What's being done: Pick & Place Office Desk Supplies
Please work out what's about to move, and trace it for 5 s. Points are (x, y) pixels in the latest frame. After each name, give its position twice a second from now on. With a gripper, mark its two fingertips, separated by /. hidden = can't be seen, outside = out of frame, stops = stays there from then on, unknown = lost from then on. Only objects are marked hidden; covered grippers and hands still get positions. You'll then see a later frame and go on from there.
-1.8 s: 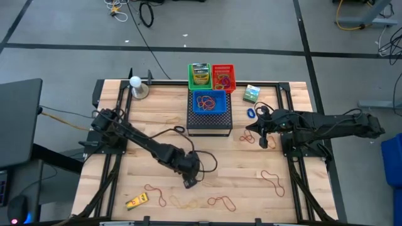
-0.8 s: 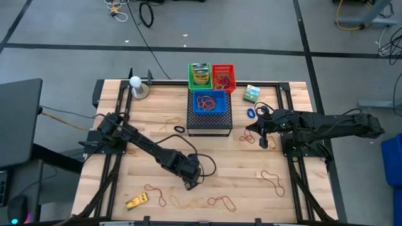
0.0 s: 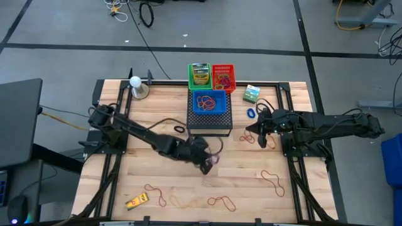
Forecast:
purple hair tie: (214, 159) (224, 146) (228, 146) (229, 146) (231, 138) (231, 114) (227, 84) (222, 77) hidden hidden hidden
robot's left gripper: (211, 155)/(211, 155) (220, 143)/(220, 144) (226, 142)/(226, 142) (227, 141)/(227, 141) (219, 137)/(221, 140) (201, 128)/(201, 128) (192, 109)/(192, 110) stops
robot's right gripper: (246, 129)/(246, 128) (240, 141)/(241, 139) (230, 145)/(231, 141) (228, 144)/(228, 142) (228, 143)/(228, 142) (234, 120)/(234, 119) (228, 77)/(229, 76) (224, 78)/(226, 77) (226, 76)/(231, 72) (242, 101)/(243, 100) (249, 129)/(252, 127)

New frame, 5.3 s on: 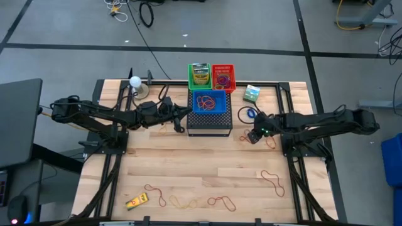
red rubber band: (247, 137) (247, 137) (247, 137) (244, 135) (226, 115) (214, 102) (210, 103) (207, 103) stops
robot's right gripper: (251, 133)/(257, 129) (247, 135)/(253, 131) (246, 137)/(248, 135) (241, 136)/(241, 136) (228, 111)/(228, 111) (213, 94)/(213, 94) (210, 99)/(213, 95) (213, 96)/(216, 92) (237, 81)/(237, 81) (257, 83)/(258, 83) (258, 84)/(262, 85)

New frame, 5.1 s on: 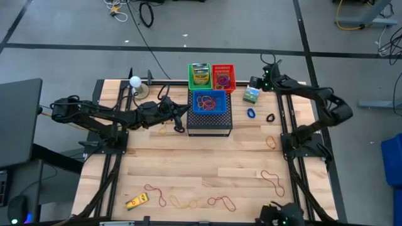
green and yellow crayon box: (251, 94) (251, 95) (249, 96) (249, 97) (249, 99) (248, 100) (247, 100) (247, 98) (255, 95) (252, 113) (234, 143)
robot's right gripper: (256, 84)/(261, 85) (259, 86)/(261, 86) (258, 93)/(258, 93) (252, 86)/(256, 85) (253, 93)/(256, 93) (254, 92)/(258, 92) (251, 96)/(253, 96) (254, 92)/(254, 92) (264, 87)/(264, 87) (259, 106)/(259, 106) (239, 138)/(239, 138)

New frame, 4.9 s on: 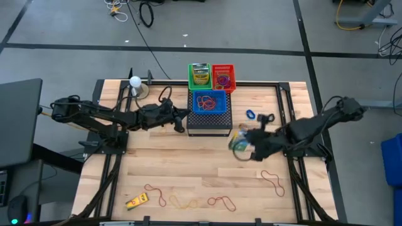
green and yellow crayon box: (239, 141) (210, 151) (205, 154) (204, 155) (203, 155) (203, 156) (203, 158) (202, 163) (202, 167) stops
robot's left gripper: (191, 110)/(191, 110) (191, 120)/(192, 120) (191, 121)/(191, 121) (192, 129)/(192, 129) (191, 138)/(191, 138) (190, 146)/(191, 148) (201, 155)/(201, 155) (201, 160)/(201, 160) (197, 161)/(198, 164) (199, 151)/(200, 158) (190, 162)/(191, 168)
robot's right gripper: (245, 134)/(245, 134) (211, 148)/(211, 148) (205, 154)/(205, 154) (207, 161)/(205, 159) (212, 160)/(213, 156) (231, 167)/(231, 167) (229, 163)/(229, 163) (212, 164)/(213, 164) (219, 165)/(219, 165) (221, 171)/(221, 171) (222, 171)/(222, 171)

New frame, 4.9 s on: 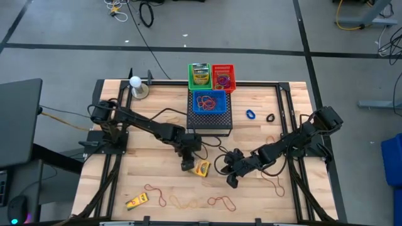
green and yellow crayon box: (200, 168) (198, 169) (199, 171) (199, 175) (200, 175) (200, 175) (200, 175) (200, 176) stops
robot's left gripper: (192, 159)/(193, 165) (191, 162)/(192, 169) (195, 162)/(196, 167) (194, 171)/(194, 171) (198, 166)/(198, 166) (208, 157)/(208, 157) (197, 178)/(197, 178) (186, 175)/(186, 176) (189, 176)/(189, 176) (192, 177)/(192, 177) (180, 185)/(180, 185)
robot's right gripper: (221, 171)/(222, 171) (222, 172)/(222, 172) (222, 172)/(222, 172) (222, 171)/(222, 171) (235, 166)/(235, 166) (228, 169)/(229, 166) (221, 171)/(223, 168) (210, 177)/(215, 174) (204, 175)/(208, 173) stops

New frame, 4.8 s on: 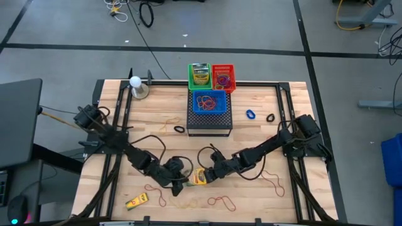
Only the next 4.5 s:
green and yellow crayon box: (197, 177) (197, 177) (200, 175) (199, 173) (206, 163) (211, 155) (211, 152) (211, 149) stops
robot's left gripper: (189, 181)/(189, 181) (182, 181)/(182, 181) (189, 177)/(189, 177) (189, 177)/(189, 177) (188, 176)/(189, 179) (185, 174)/(186, 178) (188, 168)/(189, 172) stops
robot's right gripper: (205, 176)/(208, 175) (204, 176)/(208, 174) (206, 175)/(209, 174) (205, 171)/(206, 171) (208, 167)/(208, 167) (214, 147)/(214, 147) (212, 142)/(212, 142) (211, 145)/(211, 143) (211, 148)/(210, 142) (210, 148)/(211, 141)

